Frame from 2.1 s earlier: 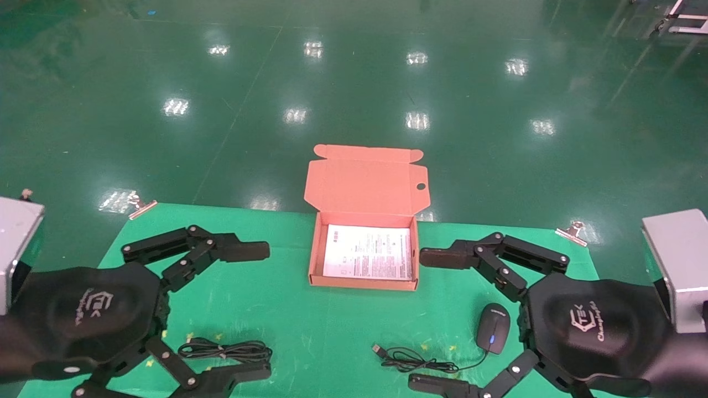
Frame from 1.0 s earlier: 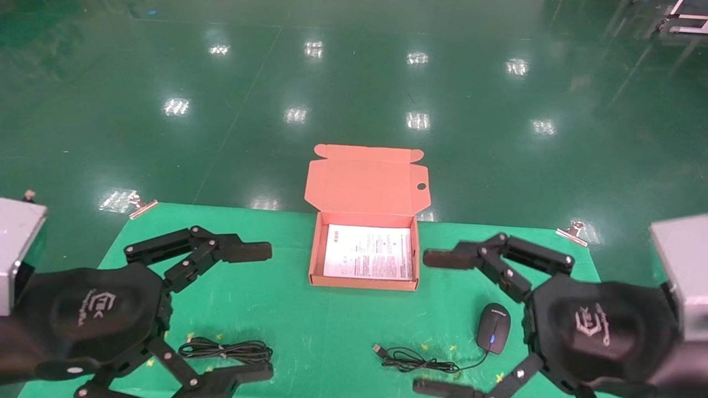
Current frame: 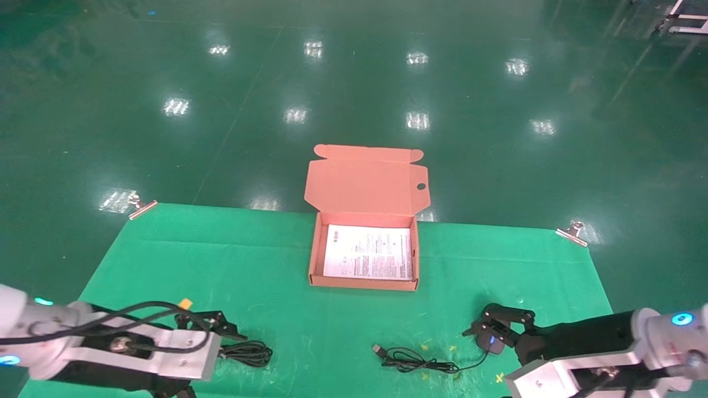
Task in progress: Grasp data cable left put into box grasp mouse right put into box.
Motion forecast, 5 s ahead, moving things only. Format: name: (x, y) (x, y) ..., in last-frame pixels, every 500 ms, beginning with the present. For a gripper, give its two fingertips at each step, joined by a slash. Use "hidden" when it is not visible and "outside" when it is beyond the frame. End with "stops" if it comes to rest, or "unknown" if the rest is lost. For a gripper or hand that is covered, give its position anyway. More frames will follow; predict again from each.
black coiled data cable: (226, 350) (226, 350) (226, 350) (226, 350) (226, 350) (226, 350) (226, 351) (228, 351) (229, 327) (248, 241) (260, 161)
black wired mouse: (487, 333) (487, 333) (487, 333) (487, 333) (487, 333) (487, 333) (487, 333) (487, 333) (484, 319) (469, 253) (418, 163)
robot's left gripper: outside/(232, 353) outside/(224, 351) (216, 387)/(223, 340) (215, 382)/(216, 338) (213, 387)/(215, 343) (216, 383)/(217, 346) (218, 374)/(219, 355) (219, 368)/(219, 361) (222, 339)/(222, 333) (236, 257)/(236, 251) (247, 175)/(247, 169)
robot's right gripper: (501, 397)/(474, 346) (497, 390)/(474, 342) (474, 388)/(458, 340) (451, 391)/(441, 344) (449, 392)/(439, 347) (447, 388)/(438, 350) (442, 378)/(438, 360) (440, 372)/(439, 366) (447, 345)/(447, 342) (466, 222)/(466, 220) (416, 114)/(417, 111)

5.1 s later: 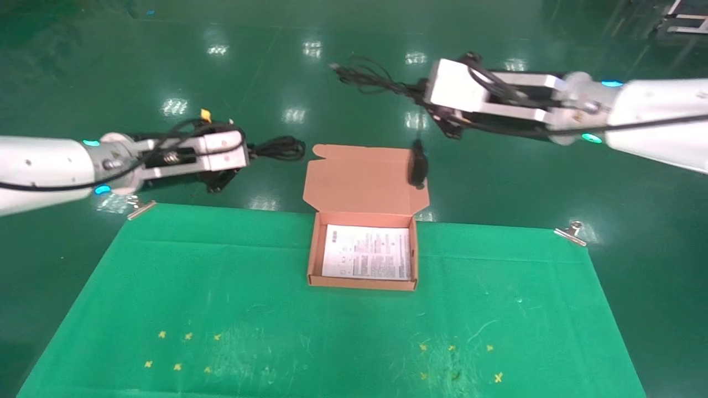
black coiled data cable: (261, 150) (266, 118) (253, 126) (232, 151) (218, 167) (218, 167) (218, 167) (257, 191) (307, 221) (346, 243) (362, 249)
black wired mouse: (412, 150) (367, 138) (353, 147) (351, 189) (347, 231) (346, 254) (347, 259) (351, 260) stops
robot's left gripper: (248, 166)/(247, 160) (250, 125)/(248, 119) (237, 137)/(236, 131) (208, 172)/(207, 167) (201, 178)/(200, 173) (201, 178)/(199, 173) (204, 180)/(203, 174) (252, 205)/(251, 200) (307, 233)/(307, 228) (337, 251)/(337, 247) (349, 248)/(350, 243)
robot's right gripper: (409, 107)/(409, 104) (359, 79)/(359, 75) (347, 96)/(347, 93) (344, 158)/(344, 155) (335, 198)/(335, 196) (357, 226)/(357, 224) (371, 245)/(372, 242) (384, 246)/(386, 239) (426, 244)/(434, 221) (470, 245)/(482, 209) (498, 248)/(512, 204)

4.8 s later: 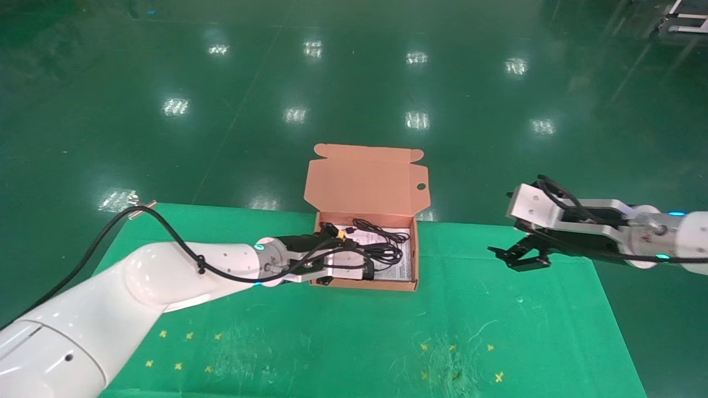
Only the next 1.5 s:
robot's left gripper: (349, 250)/(349, 246) (348, 246)/(348, 240) (343, 229)/(344, 216) (322, 174)/(319, 144)
robot's right gripper: (493, 247)/(507, 205) (500, 248)/(514, 204) (505, 232)/(521, 187) (529, 203)/(543, 154)

